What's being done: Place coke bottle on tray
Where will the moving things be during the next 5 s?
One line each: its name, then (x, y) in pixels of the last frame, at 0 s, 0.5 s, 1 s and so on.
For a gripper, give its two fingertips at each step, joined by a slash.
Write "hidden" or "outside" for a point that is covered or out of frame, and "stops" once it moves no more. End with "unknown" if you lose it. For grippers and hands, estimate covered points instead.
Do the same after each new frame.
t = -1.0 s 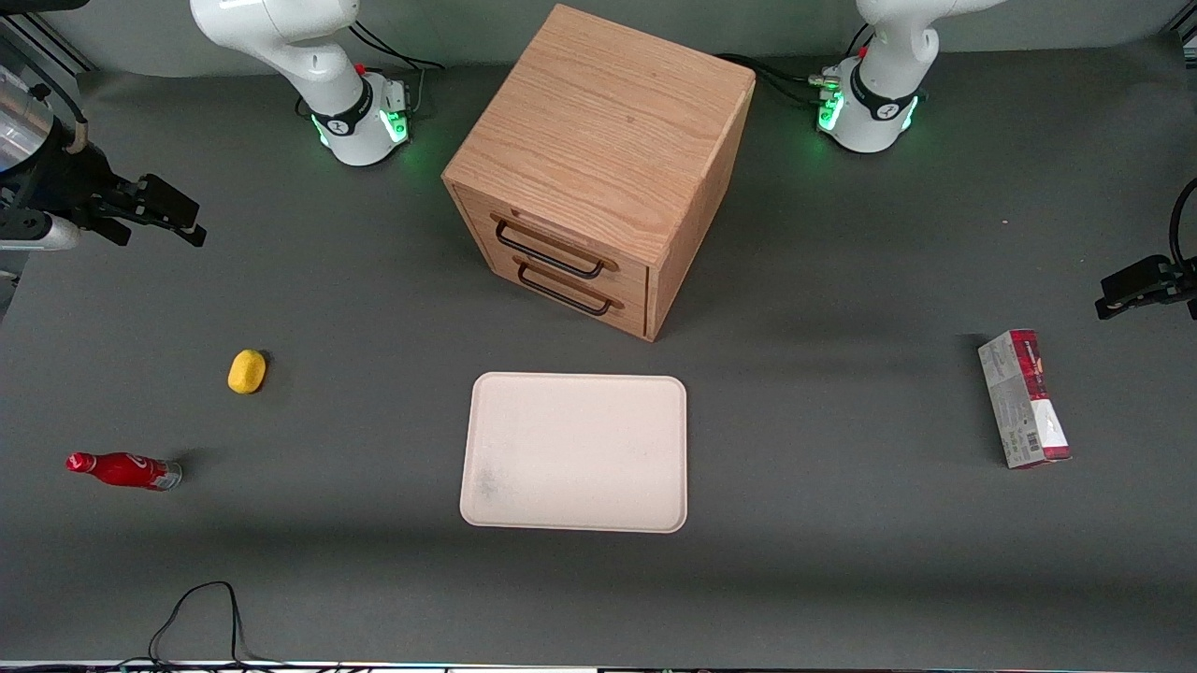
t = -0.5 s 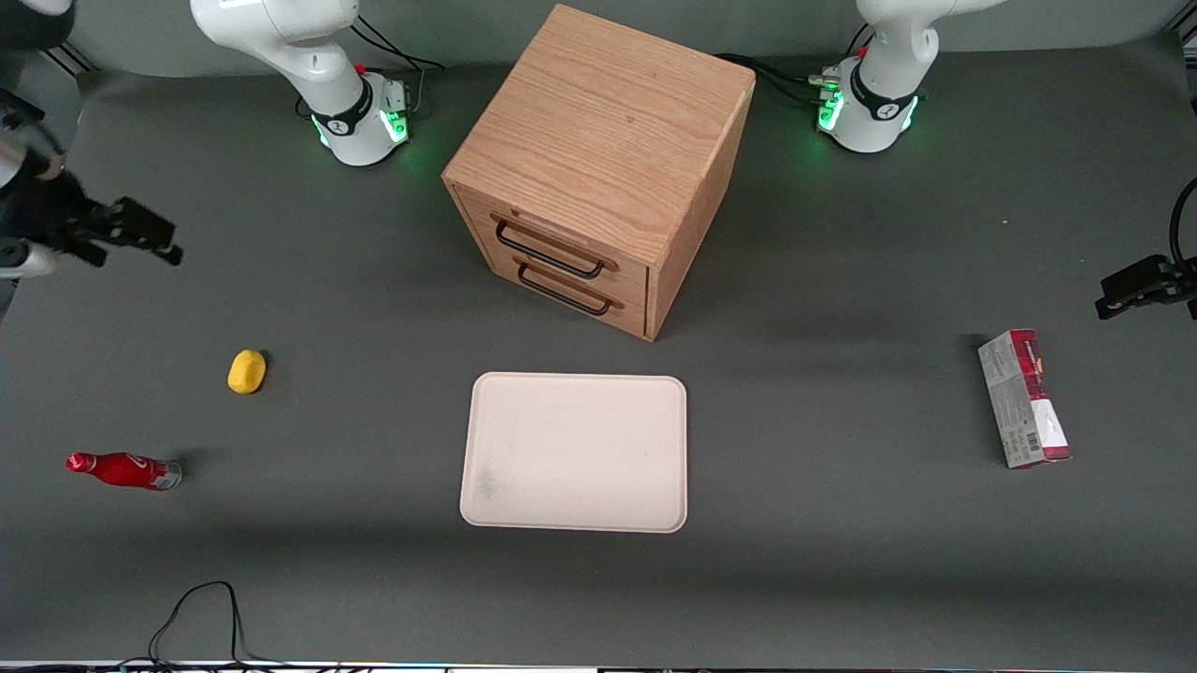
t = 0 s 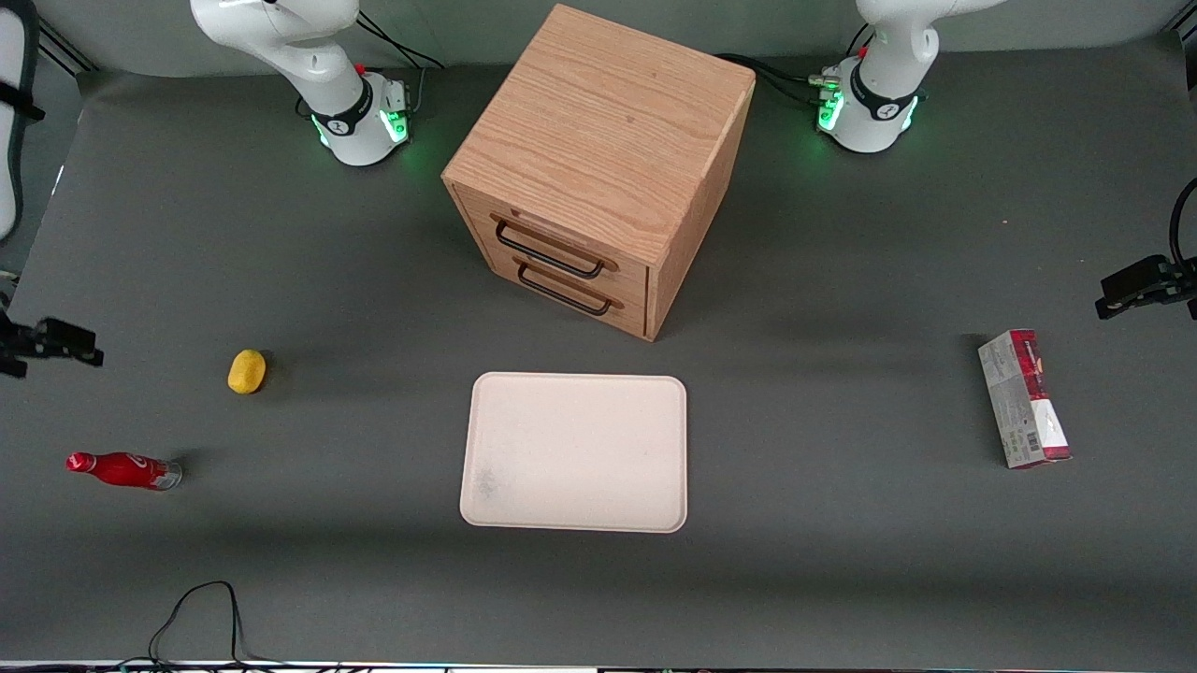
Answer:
red coke bottle: (125, 471) (125, 471) (125, 471) (125, 471) (121, 468) (116, 466) (218, 455) (403, 467) (477, 505) (485, 499) (485, 498)
gripper: (33, 378)/(102, 367) (45, 448)/(107, 429) (47, 469)/(109, 450) (67, 477)/(116, 462) (93, 471)/(115, 464) (77, 472)/(99, 465) (146, 458)/(170, 450) (400, 462)/(424, 457) (454, 503)/(475, 498) (446, 500)/(486, 497) (298, 472)/(362, 477)

